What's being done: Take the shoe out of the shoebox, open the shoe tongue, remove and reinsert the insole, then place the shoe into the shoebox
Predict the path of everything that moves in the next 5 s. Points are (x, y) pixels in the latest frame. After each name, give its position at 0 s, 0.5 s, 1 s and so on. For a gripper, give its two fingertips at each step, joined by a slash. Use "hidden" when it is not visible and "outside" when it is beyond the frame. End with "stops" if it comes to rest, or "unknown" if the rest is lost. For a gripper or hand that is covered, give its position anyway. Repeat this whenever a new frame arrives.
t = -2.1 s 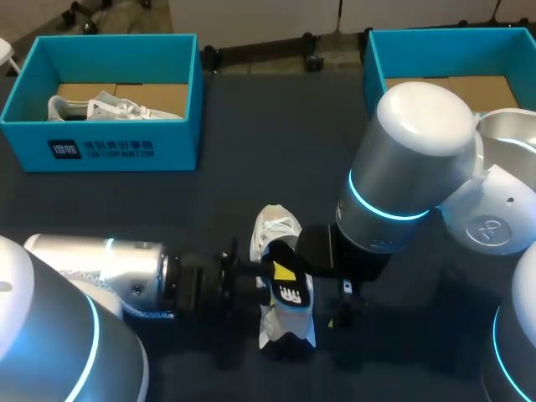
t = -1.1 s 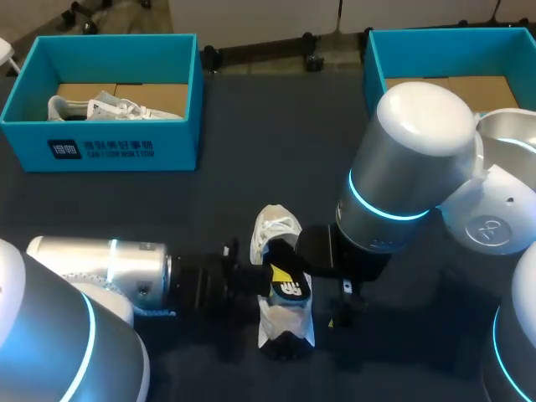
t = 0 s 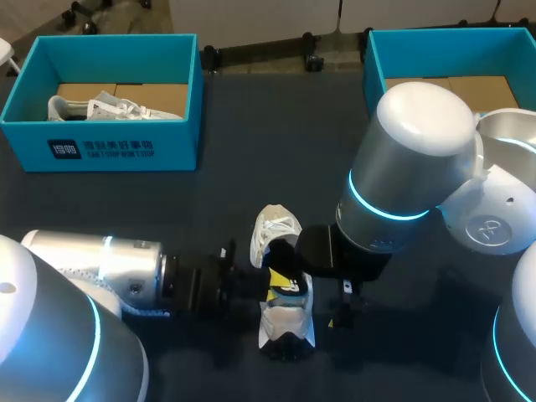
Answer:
robot's left gripper: (288, 285)/(288, 288) (289, 279)/(288, 282) (293, 272)/(290, 290) (287, 288)/(286, 291) (293, 281)/(292, 288) (289, 281)/(286, 298) (286, 291)/(286, 294) (292, 281)/(288, 299) (276, 287)/(271, 303) (257, 290)/(250, 307) (243, 280)/(234, 295)
robot's right gripper: (335, 325)/(332, 279) (335, 325)/(332, 279) (335, 325)/(332, 279) (335, 325)/(332, 279) (335, 325)/(332, 279) (335, 325)/(332, 279) (335, 325)/(332, 279) (335, 325)/(332, 279) (335, 325)/(332, 279) (342, 319)/(338, 273) (383, 296)/(377, 251)

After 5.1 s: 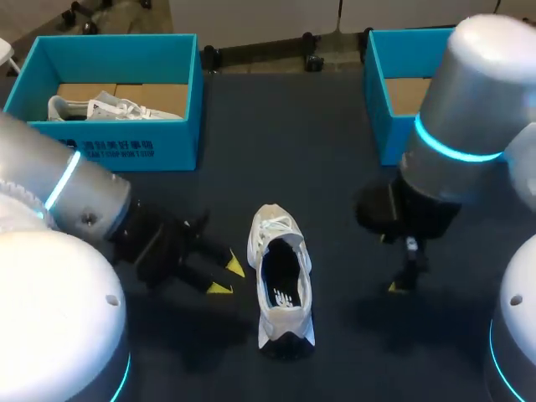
robot's left gripper: (242, 275)/(232, 288) (217, 256)/(214, 258) (213, 251)/(212, 251) (232, 259)/(231, 259) (259, 265)/(258, 265) (272, 274)/(271, 273) (276, 284)/(275, 284) (274, 302)/(274, 302) (273, 319)/(272, 319) (285, 315)/(284, 315) (276, 319)/(275, 319)
robot's right gripper: (395, 290)/(388, 246) (422, 282)/(413, 237) stops

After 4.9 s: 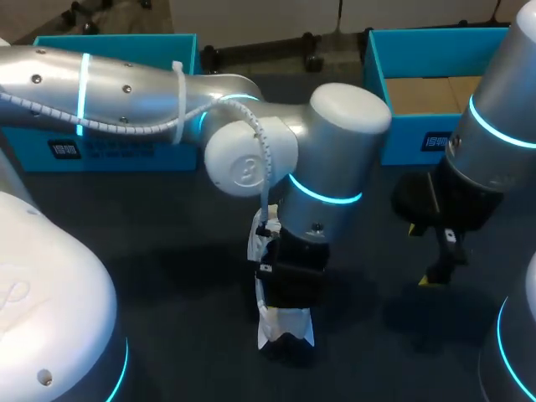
robot's left gripper: (275, 316)/(274, 315) (287, 318)/(286, 318) (275, 314)/(274, 314) (276, 326)/(275, 326) (287, 323)/(286, 323) (288, 332)/(287, 332) (286, 330)/(286, 330) (281, 315)/(280, 315) (283, 302)/(282, 302) (288, 292)/(274, 293) (300, 295)/(256, 297)

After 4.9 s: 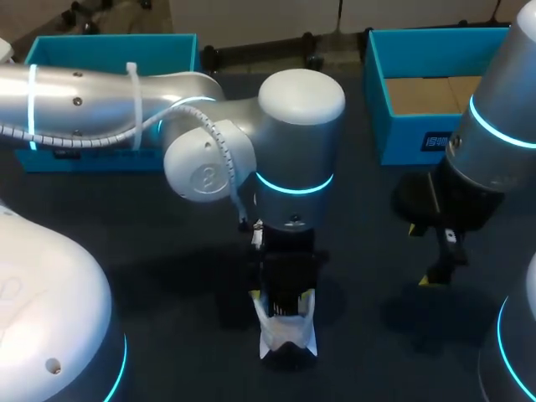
robot's left gripper: (297, 294)/(260, 296) (303, 294)/(254, 297) (303, 288)/(255, 294) (301, 284)/(253, 291) (301, 275)/(252, 281) (301, 264)/(253, 269) (305, 251)/(257, 257) (297, 227)/(253, 232) (280, 240)/(266, 241) (280, 265)/(267, 266) (287, 262)/(275, 263)

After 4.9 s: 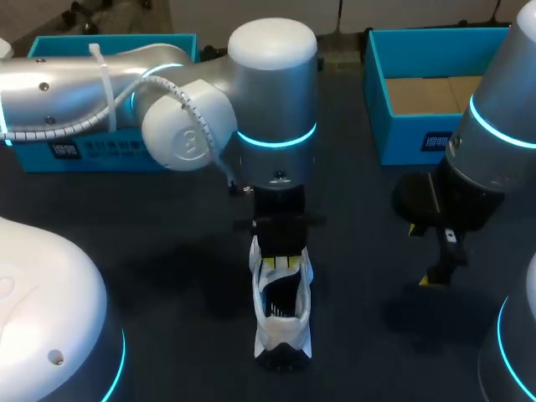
white sneaker: (281, 291) (281, 291) (281, 291) (281, 291) (281, 291) (281, 291) (281, 291) (281, 291) (281, 291) (283, 285) (278, 262)
robot's left gripper: (288, 263)/(275, 264) (290, 276)/(278, 277) (298, 274)/(276, 277) (298, 284)/(254, 310) (299, 299)/(265, 335) (298, 303)/(289, 351) (281, 300)/(281, 350) (282, 316)/(281, 361) (284, 334)/(286, 374) (286, 347)/(287, 357) (281, 330)/(282, 340)

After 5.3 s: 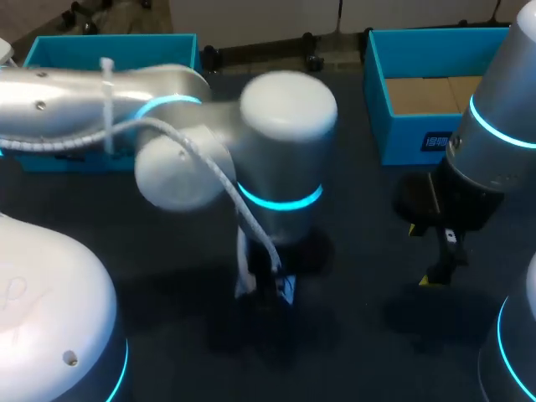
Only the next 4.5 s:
white sneaker: (267, 238) (227, 185) (186, 133) (160, 110) (132, 86) (87, 38) (66, 11) (57, 3) (60, 3) (63, 3)
robot's left gripper: (264, 297)/(265, 307) (221, 240)/(221, 249) (172, 193)/(172, 201) (139, 167)/(138, 175) (127, 151)/(127, 159) (67, 84)/(67, 91) (44, 45)/(44, 51) (34, 32)/(33, 38) (40, 29)/(39, 33) (25, 22)/(22, 26)

